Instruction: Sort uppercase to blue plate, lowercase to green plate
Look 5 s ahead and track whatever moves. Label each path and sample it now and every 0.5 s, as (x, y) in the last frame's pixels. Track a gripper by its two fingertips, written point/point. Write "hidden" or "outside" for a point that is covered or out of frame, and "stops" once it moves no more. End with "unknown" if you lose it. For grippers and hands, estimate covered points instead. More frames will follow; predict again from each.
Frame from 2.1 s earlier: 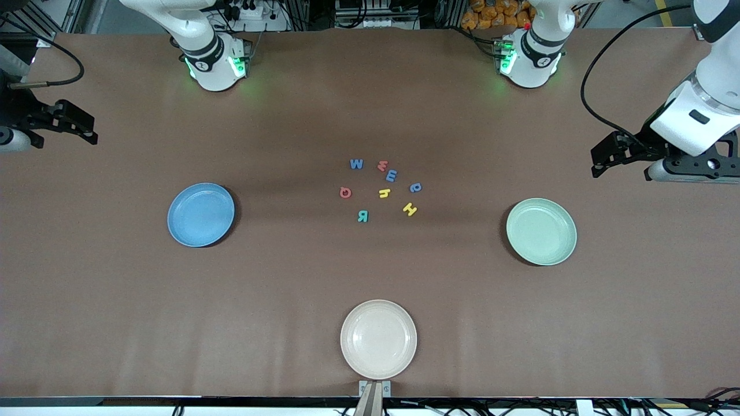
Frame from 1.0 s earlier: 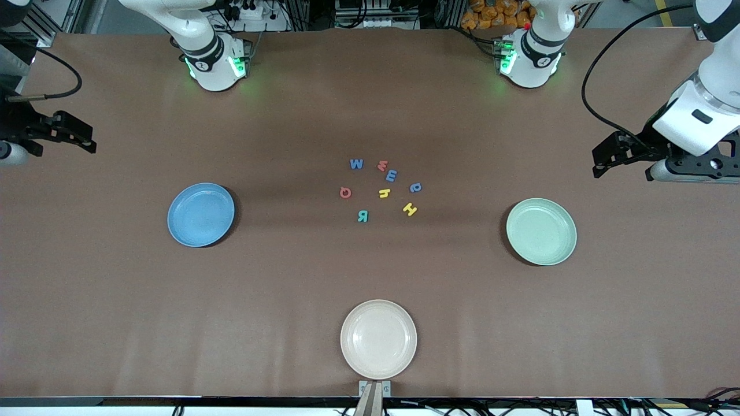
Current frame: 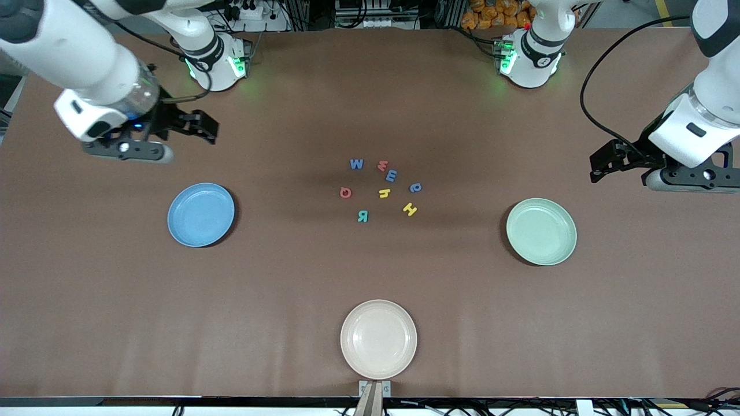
robot's left gripper: (594, 180)/(641, 181) (602, 188)/(648, 188) (633, 217)/(672, 211) (624, 221)/(663, 214) (617, 222)/(657, 215) (614, 224)/(654, 219) (574, 234)/(612, 231) (555, 236)/(592, 232) (526, 234)/(560, 229) (518, 233)/(553, 228) (518, 235)/(553, 229)
robot's right gripper: (170, 136)/(213, 140) (270, 133)/(307, 138) (308, 152)/(340, 155) (328, 161)/(357, 160) (333, 165)/(359, 165) (340, 166)/(364, 166) (346, 167)/(362, 167) stops

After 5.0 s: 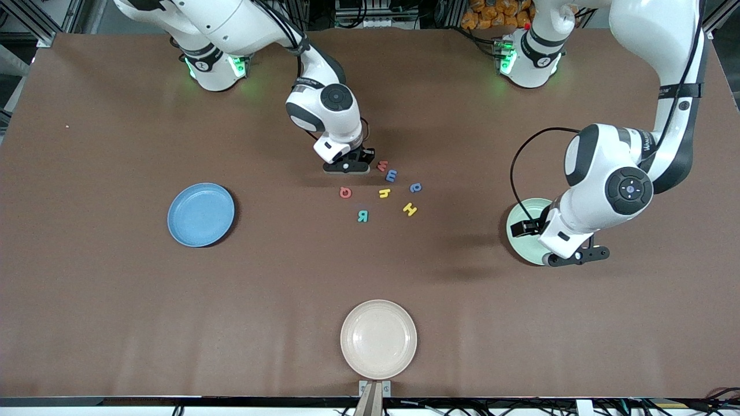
robot's left gripper: (518, 234)/(553, 228) (510, 237)/(543, 230) (470, 232)/(502, 225) (444, 226)/(474, 218) (418, 210)/(447, 200) (408, 201)/(435, 193) (403, 189)/(431, 184) (405, 187)/(433, 182) (404, 187)/(432, 183) (410, 187)/(422, 185) (413, 190)/(424, 188)
robot's right gripper: (348, 168)/(359, 168) (297, 196)/(310, 195) (297, 191)/(310, 190) (249, 205)/(262, 202) (196, 210)/(208, 205) (195, 213)/(209, 207) (193, 217)/(214, 210) (245, 201)/(267, 196) (293, 185)/(314, 181) (320, 185)/(341, 183) (331, 190)/(352, 190)

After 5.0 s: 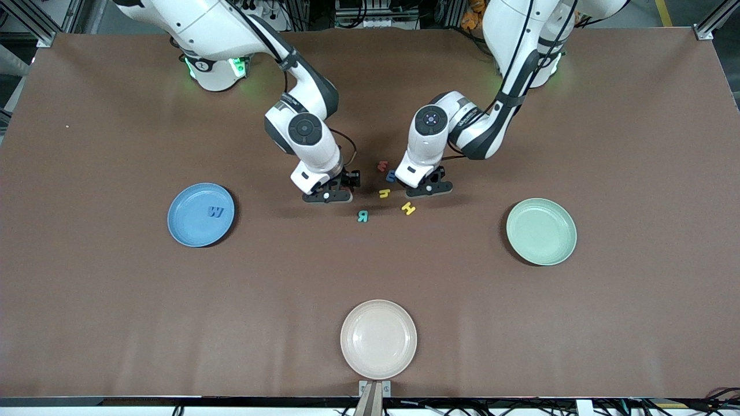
robot's left gripper: (412, 189)/(423, 187) (455, 214)/(466, 210) (527, 235)/(537, 229) (540, 236)/(558, 227) (513, 233)/(541, 221) (467, 222)/(494, 210) (443, 207)/(470, 195) (447, 211)/(474, 198) (481, 234)/(506, 216) (504, 229)/(531, 206) (485, 225)/(512, 204)
robot's right gripper: (330, 190)/(351, 190) (333, 192)/(353, 193) (336, 193)/(353, 193) (339, 193)/(350, 194) (339, 193)/(350, 194) (339, 193)/(350, 194) (339, 194)/(350, 194) (290, 207)/(302, 206) (273, 207)/(285, 204) (213, 223)/(225, 219) (194, 220)/(205, 213)

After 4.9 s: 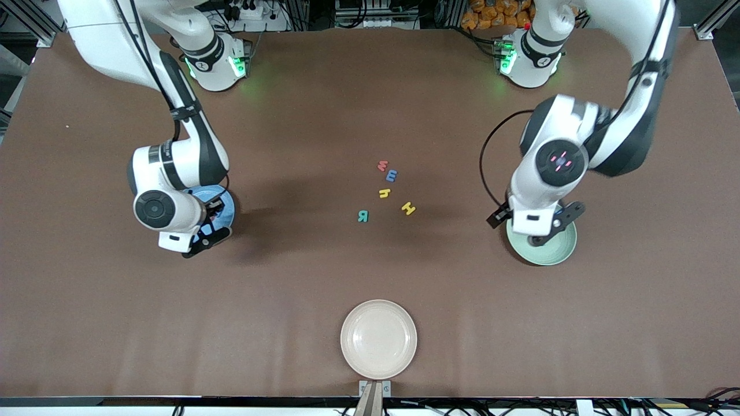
robot's left gripper: (499, 220)/(526, 197) (456, 237)/(481, 217) (407, 212)/(427, 188) (397, 215)/(406, 187) (367, 185)/(375, 159) (377, 185)/(384, 159) (377, 182)/(385, 157) stops
robot's right gripper: (202, 219)/(213, 213) (185, 223)/(205, 211) (203, 221)/(232, 209) (255, 209)/(286, 201) (290, 203)/(320, 203) (302, 205)/(331, 210) (335, 203)/(361, 213) (341, 209)/(364, 219) (347, 216)/(367, 226) (352, 217)/(366, 225) (356, 219)/(365, 224)

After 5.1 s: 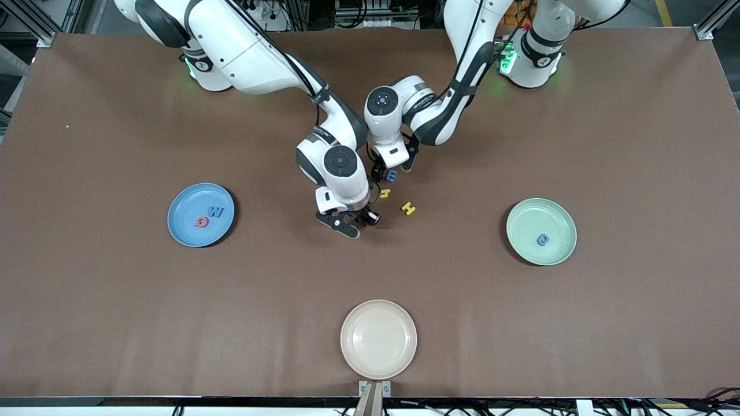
red letter w: hidden hidden hidden hidden hidden hidden (550, 230) (532, 246) stops
robot's left gripper: (379, 178)/(388, 154) (379, 179)/(388, 155) (380, 175)/(384, 163) (380, 175)/(384, 165) (397, 191)/(400, 180) (460, 222)/(462, 210) (543, 240)/(545, 227) (535, 244)/(541, 215) (517, 241)/(525, 212) (504, 239)/(514, 210) (498, 239)/(511, 210)
robot's right gripper: (357, 220)/(365, 224) (352, 220)/(360, 223) (316, 224)/(325, 225) (240, 221)/(249, 219) (199, 215)/(208, 211) (192, 205)/(201, 201) (182, 209)/(204, 197) (220, 201)/(244, 195) (281, 191)/(305, 190) (323, 193)/(347, 197) (367, 176)/(388, 186)

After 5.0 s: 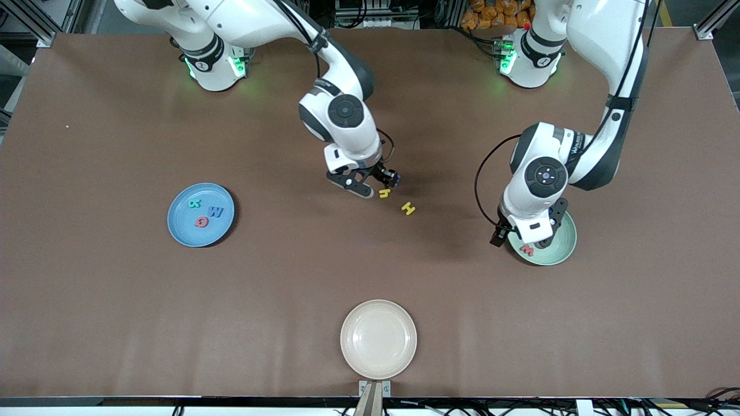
yellow letter H: (408, 208) (408, 208) (408, 208) (408, 208) (408, 208) (408, 208) (408, 208) (408, 208) hidden (372, 220) (316, 234)
robot's left gripper: (496, 238)/(509, 210) (524, 248)/(534, 218) (514, 248)/(525, 219) (503, 248)/(515, 218) (512, 252)/(522, 223) (517, 254)/(528, 224) (518, 255)/(529, 225) (518, 255)/(529, 225) (516, 254)/(527, 225) (500, 250)/(513, 221) (453, 232)/(471, 207)
robot's right gripper: (365, 177)/(386, 186) (370, 184)/(390, 194) (375, 186)/(394, 197) (396, 189)/(411, 202) (399, 203)/(412, 217) (402, 203)/(414, 215) (406, 204)/(414, 211) (407, 204)/(414, 211) (397, 210)/(405, 215) (375, 217)/(385, 221) (311, 230)/(322, 229)

